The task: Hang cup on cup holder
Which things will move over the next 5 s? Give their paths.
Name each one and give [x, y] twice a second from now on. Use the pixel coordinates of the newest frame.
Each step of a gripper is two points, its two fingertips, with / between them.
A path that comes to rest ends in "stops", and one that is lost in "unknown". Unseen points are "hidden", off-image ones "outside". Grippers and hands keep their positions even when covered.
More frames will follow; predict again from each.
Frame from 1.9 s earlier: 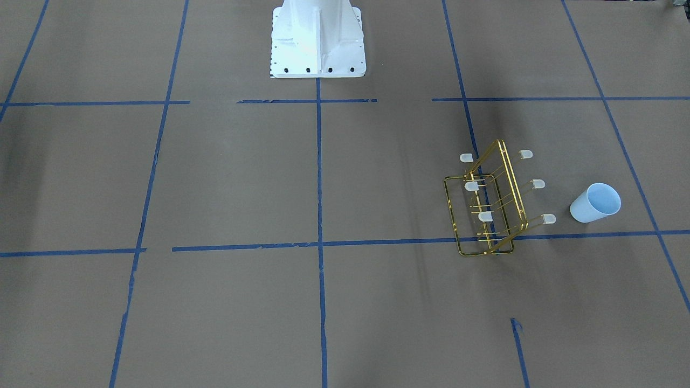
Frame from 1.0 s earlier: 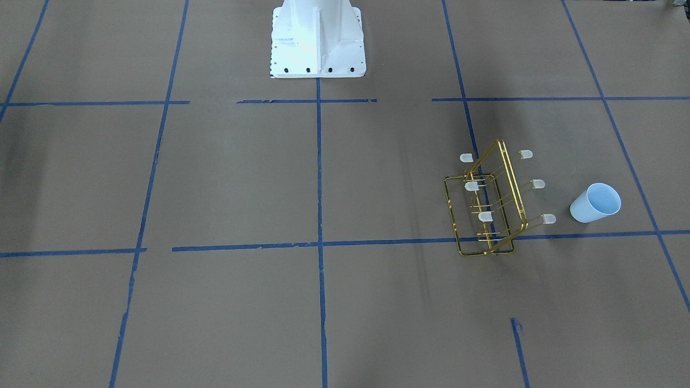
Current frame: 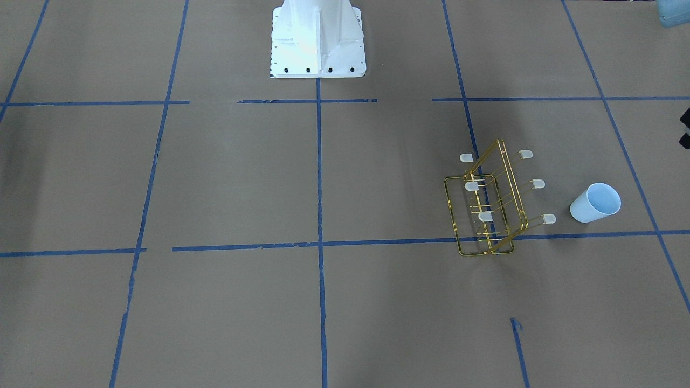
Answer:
robot's left gripper: outside/[689, 145] [673, 153]/[631, 158] [656, 152]/[619, 159] [638, 160]/[606, 169] [621, 169]/[592, 180] [609, 178]/[582, 189] [609, 184]/[582, 197] [613, 193]/[586, 206] [609, 200]/[582, 213] [607, 204]/[580, 218] [607, 204]/[579, 219]

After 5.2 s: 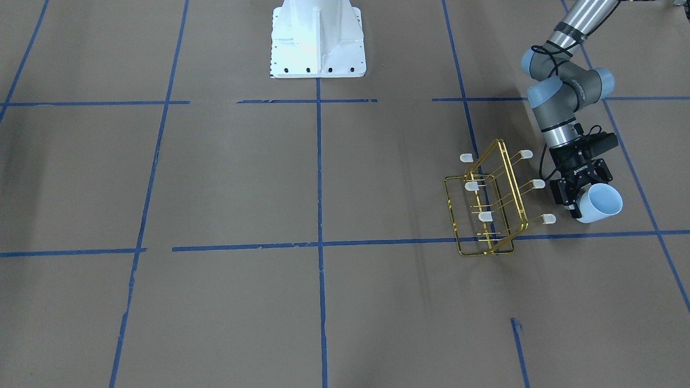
light blue cup: [597, 203] [599, 203] [601, 203] [613, 204] [633, 200] [639, 171] [643, 144] [643, 124] [632, 121] [618, 121] [600, 122]
robot's left gripper: [607, 204]/[579, 219] [608, 204]/[580, 219] [609, 206]/[582, 220] [615, 212]/[595, 223] [637, 209]/[618, 220] [644, 183]/[627, 183] [632, 161]/[635, 151] [619, 140]/[649, 124] [611, 129]/[655, 116] [595, 129]/[641, 121] [570, 130]/[612, 125]

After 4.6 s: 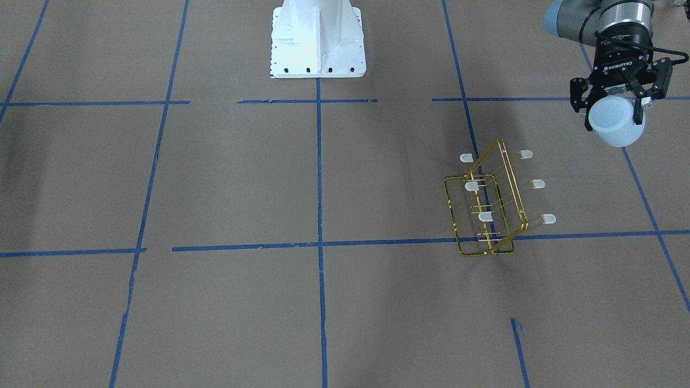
light blue cup: [617, 121] [598, 122] [578, 124] [559, 125] [549, 130] [540, 135] [534, 139] [532, 141] [530, 143] [518, 160] [516, 162]
robot's left gripper: [592, 129]/[637, 122] [568, 131]/[610, 126] [552, 131]/[592, 128] [548, 129]/[584, 127] [532, 134]/[566, 133] [526, 139]/[560, 137] [521, 143]/[555, 142] [519, 146]/[553, 145] [517, 148]/[551, 147] [509, 144]/[555, 144] [512, 138]/[560, 137]

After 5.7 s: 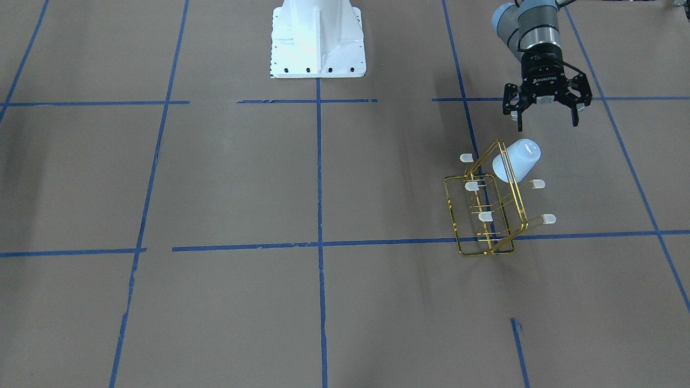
robot's left gripper: [523, 129]/[575, 124] [543, 134]/[598, 120] [585, 141]/[641, 115] [649, 159]/outside outside outside outside outside outside outside outside

